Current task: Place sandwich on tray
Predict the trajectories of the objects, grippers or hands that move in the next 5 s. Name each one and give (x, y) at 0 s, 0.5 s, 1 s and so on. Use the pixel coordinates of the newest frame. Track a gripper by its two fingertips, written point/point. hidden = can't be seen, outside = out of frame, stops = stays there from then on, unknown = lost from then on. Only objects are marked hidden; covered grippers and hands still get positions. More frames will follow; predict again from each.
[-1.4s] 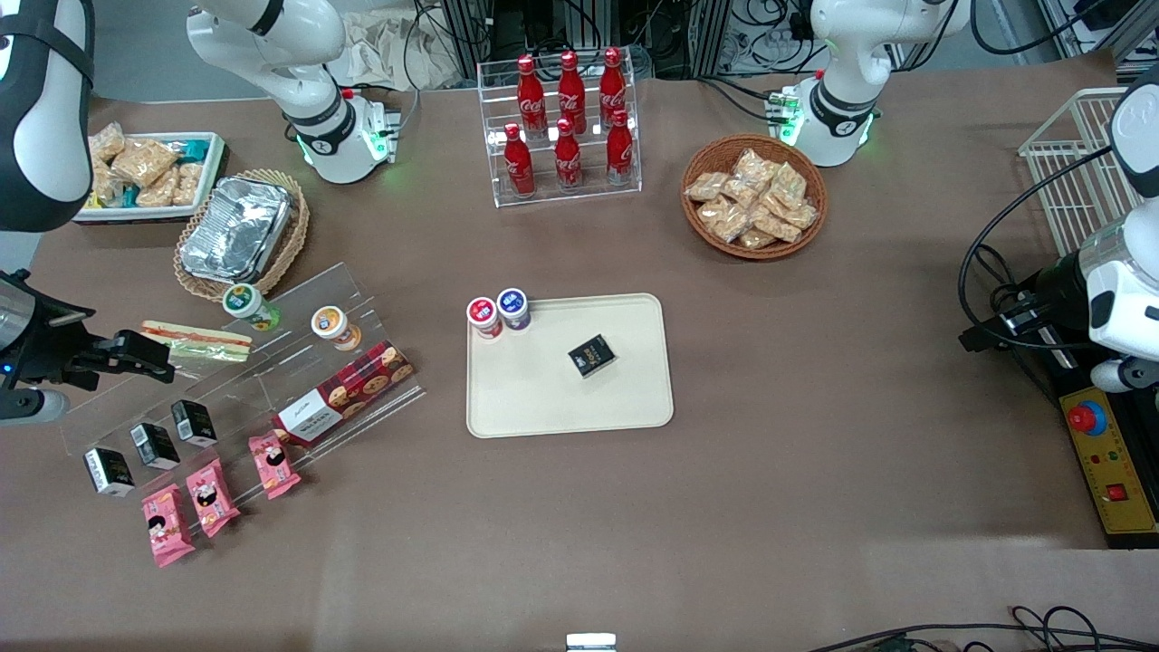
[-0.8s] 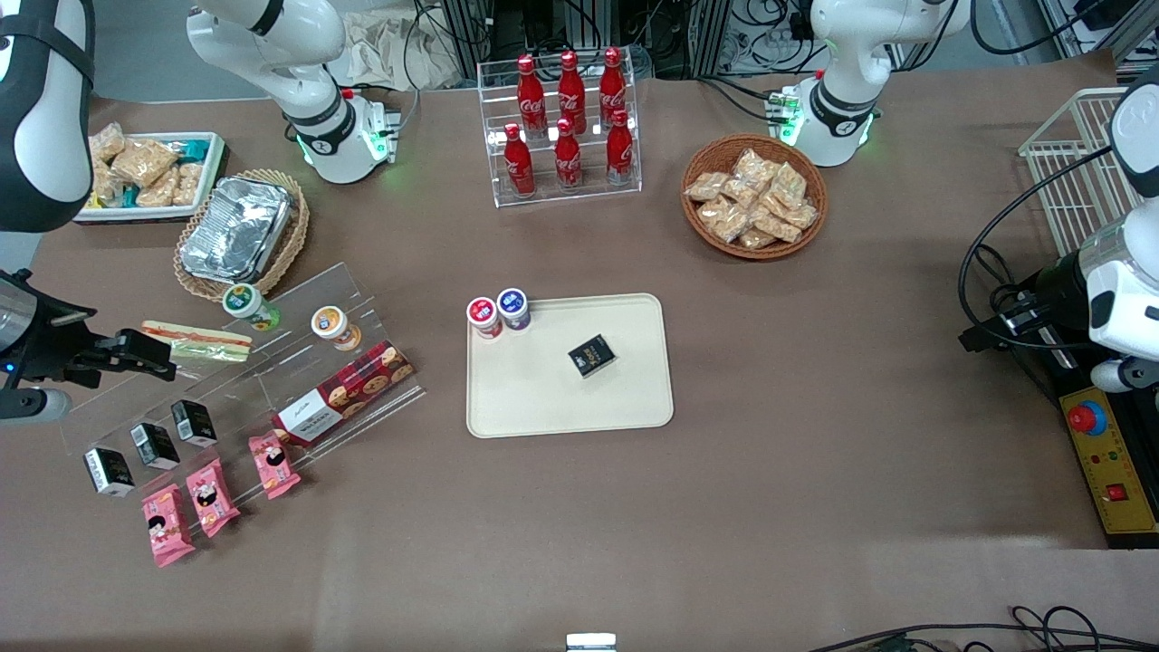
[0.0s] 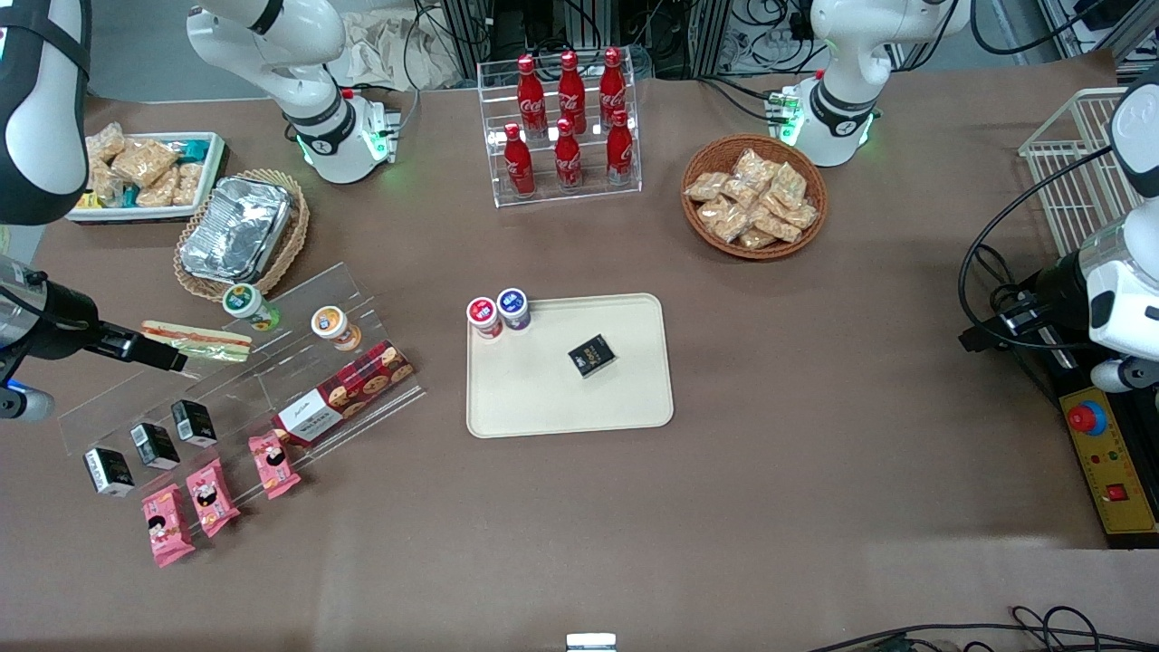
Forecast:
wrapped triangular sandwich: (194, 344) (194, 344) (194, 344) (194, 344) (194, 344) (194, 344) (194, 344) (194, 344) (192, 344) (188, 350) (169, 361)
gripper: (125, 347)/(181, 365) (102, 328)/(155, 353) (88, 311)/(141, 339) (90, 310)/(130, 351) (112, 315)/(136, 364) (142, 316)/(158, 364) (153, 310)/(169, 357) (163, 320)/(175, 367) (163, 326)/(172, 363) (165, 344)/(168, 355) (139, 358)/(143, 365)

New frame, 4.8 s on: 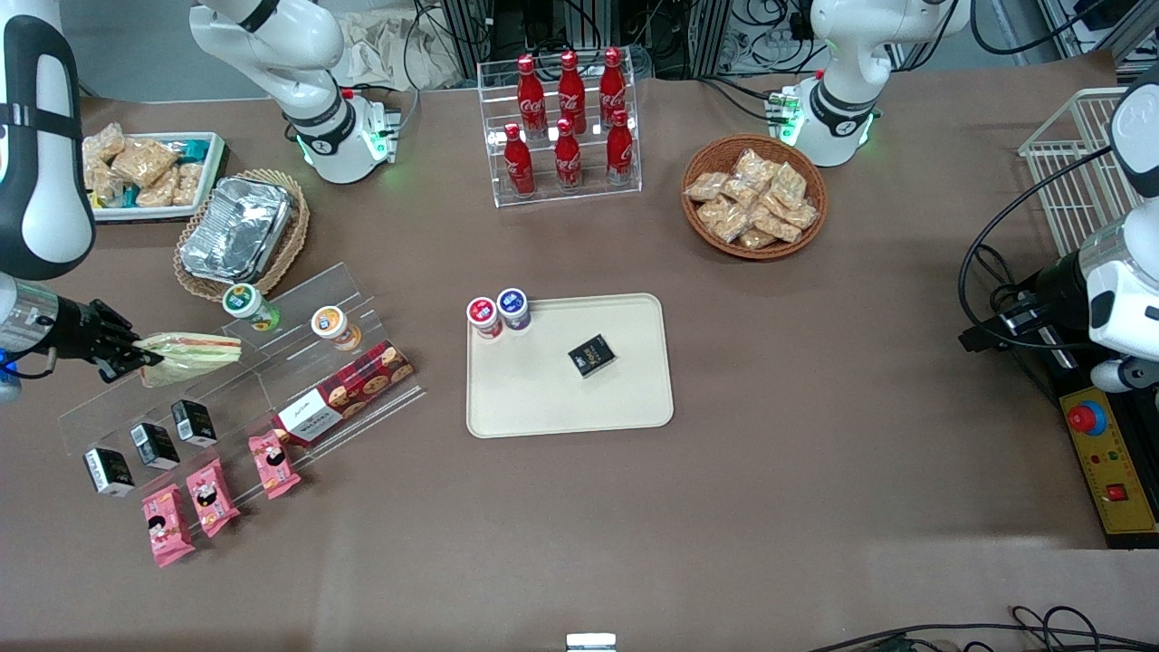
wrapped triangular sandwich: (185, 355) (156, 371) (173, 387) (271, 391) (412, 391) (512, 397) (563, 391) (560, 392) (553, 395) (545, 396) (541, 395)
gripper: (156, 353)/(159, 361) (109, 366)/(114, 373) (129, 388)/(138, 391) (256, 381)/(267, 379) (398, 378)/(407, 371) (498, 386)/(504, 377) (552, 378)/(555, 370) (544, 386)/(547, 379) (544, 396)/(550, 379) (533, 409)/(558, 365) (429, 419)/(473, 374)

